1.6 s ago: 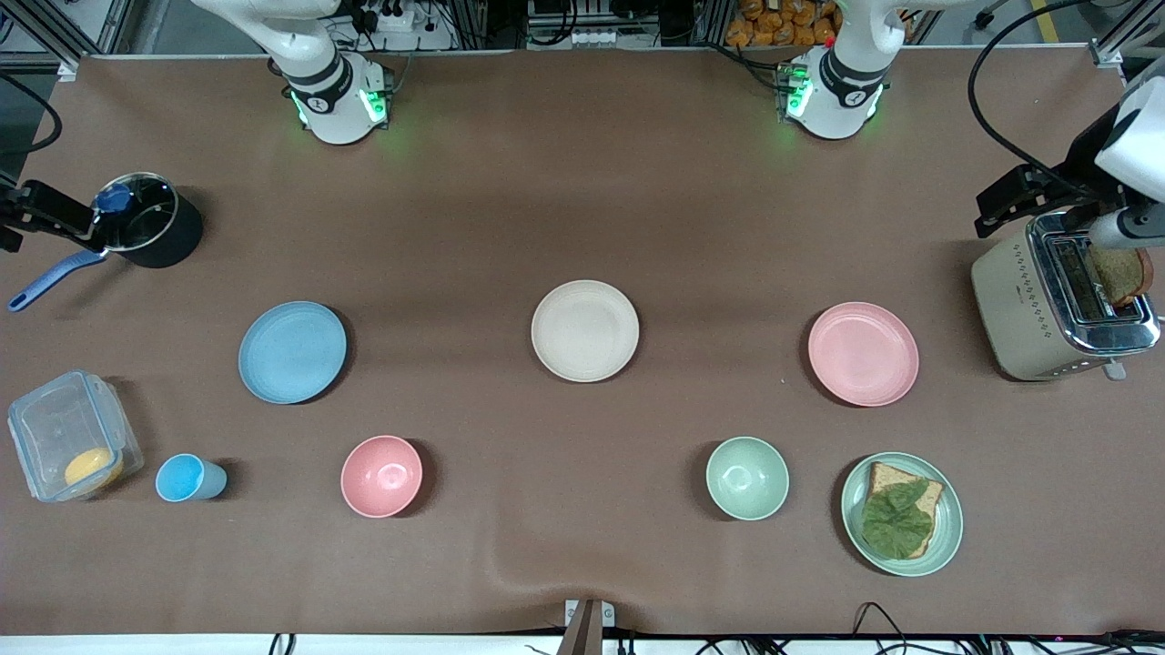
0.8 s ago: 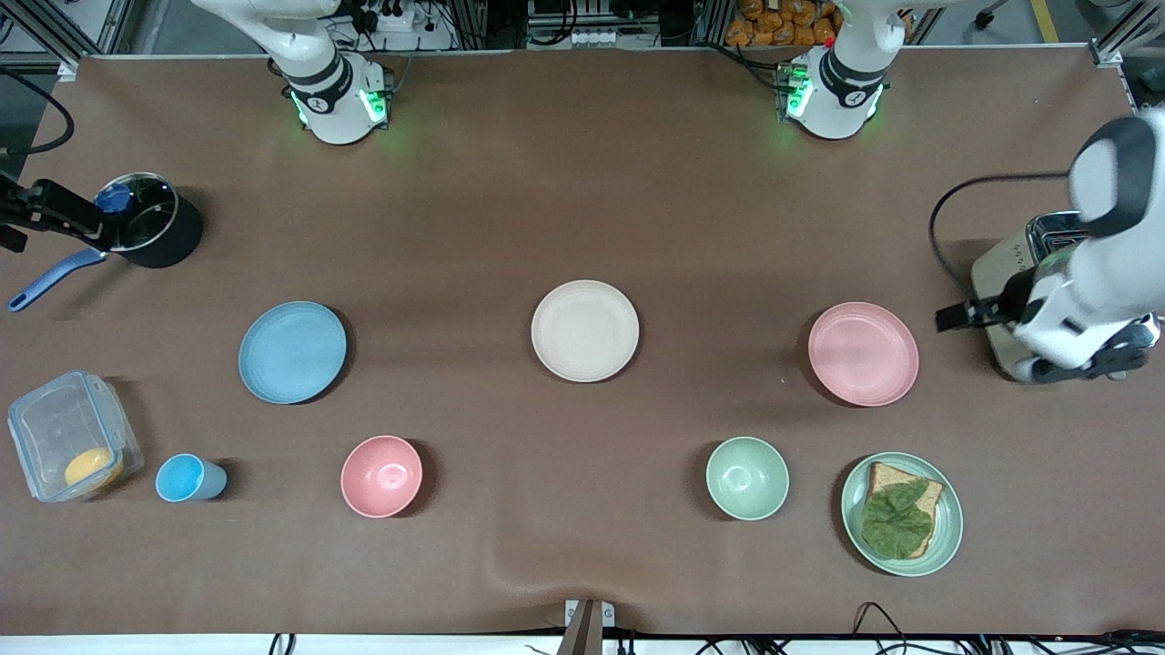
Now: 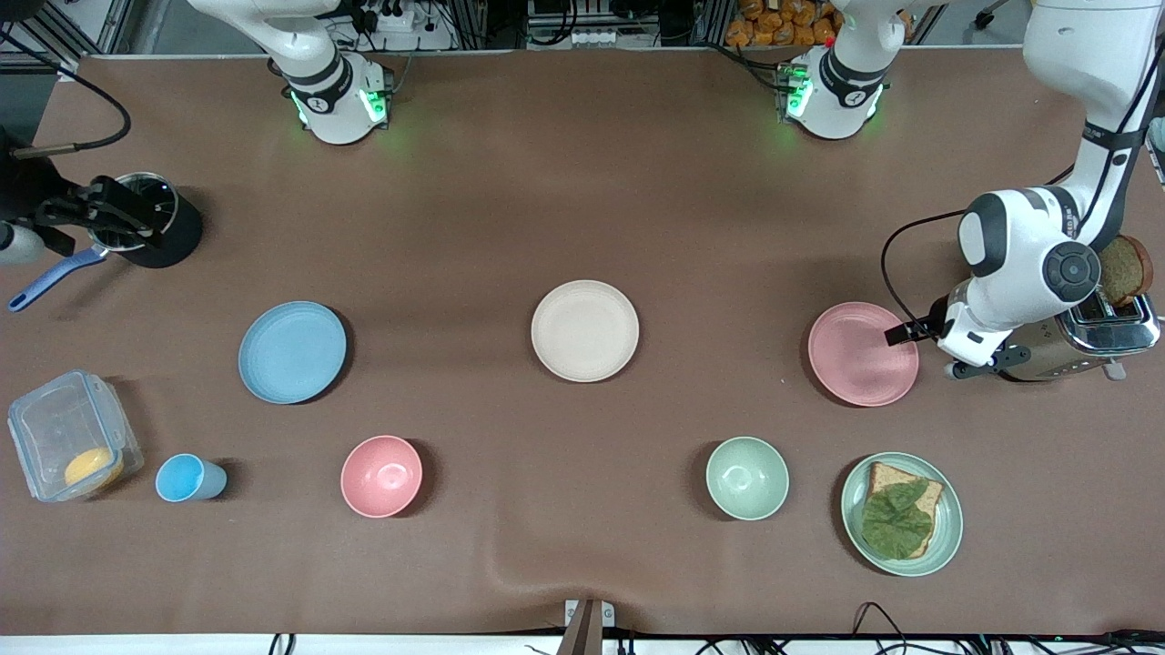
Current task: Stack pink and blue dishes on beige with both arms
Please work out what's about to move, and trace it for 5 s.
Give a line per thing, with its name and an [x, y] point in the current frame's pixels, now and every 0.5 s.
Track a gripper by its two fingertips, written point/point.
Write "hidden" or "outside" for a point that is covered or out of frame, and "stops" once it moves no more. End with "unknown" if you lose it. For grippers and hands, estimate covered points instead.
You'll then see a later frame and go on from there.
pink plate: [863, 353] [863, 353] [864, 353] [870, 357] [850, 356] [771, 345] [696, 333] [635, 319] [601, 311] [588, 312] [582, 316]
blue plate: [293, 351] [293, 351] [293, 351] [293, 351] [293, 351] [293, 351] [293, 351] [293, 351] [294, 354] [293, 352] [339, 364]
robot's left gripper: [891, 342]/[935, 330] [897, 346]/[939, 333] [903, 344]/[922, 337] [914, 345]/[917, 344] [917, 343]/[919, 342] [825, 330]/[828, 329] [736, 319]/[738, 318] [685, 309]/[687, 308] [645, 302]/[647, 302] [639, 304]/[641, 304] [629, 308]/[633, 308]
robot's right gripper: [75, 249]/[156, 243] [45, 254]/[123, 253] [88, 269]/[159, 268] [137, 320]/[200, 319] [145, 331]/[198, 336] [175, 326]/[218, 335] [214, 339]/[255, 347] [240, 342]/[256, 344] [245, 345]/[246, 345] [221, 335]/[222, 335] [286, 344]/[287, 344]

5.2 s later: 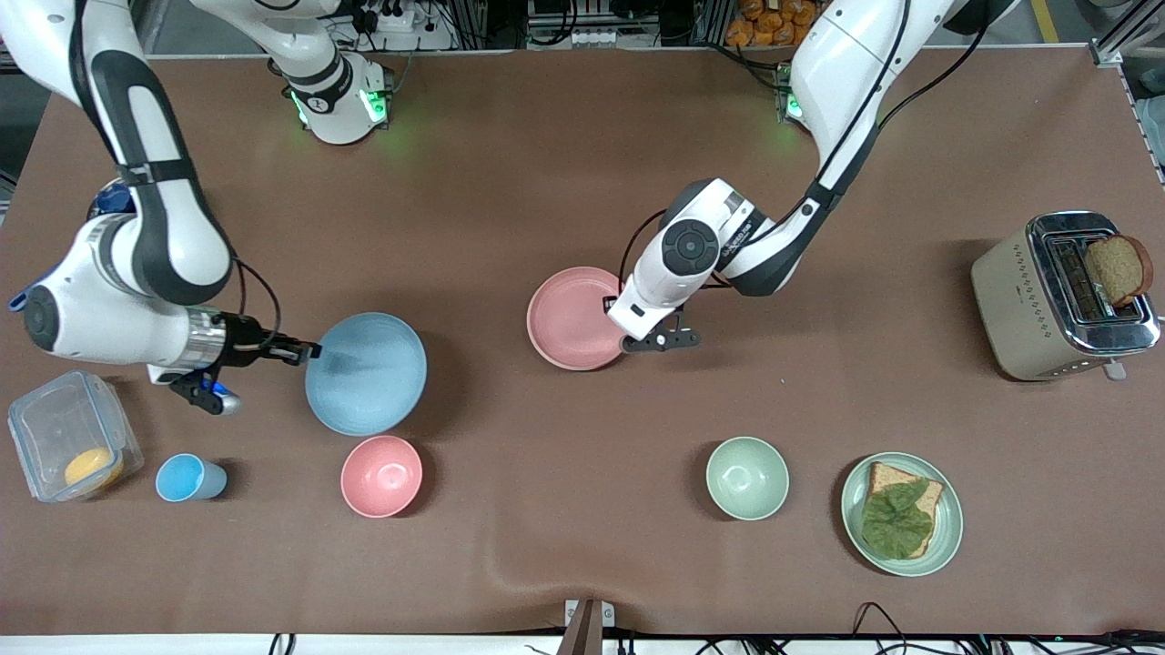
blue plate: [366, 373] [429, 374] [493, 375] [546, 358] [568, 346] [564, 339] [567, 333] [575, 328] stops
robot's left gripper: [623, 315]/[639, 313] [666, 352]/[717, 341] [886, 303]/[950, 285] [916, 248]/[987, 229] [972, 233]/[1045, 218] [952, 226]/[1027, 213] [979, 227]/[1055, 221] [991, 234]/[1068, 230] [982, 221]/[1059, 217] stops
robot's right gripper: [315, 350]/[316, 350] [343, 354]/[344, 355] [442, 343]/[443, 344] [504, 324]/[504, 325] [528, 309]/[529, 310] [519, 303]/[519, 303] [527, 292]/[527, 292] [537, 287]/[537, 288] [533, 276]/[547, 290] [461, 270]/[500, 304] [290, 318]/[342, 334]

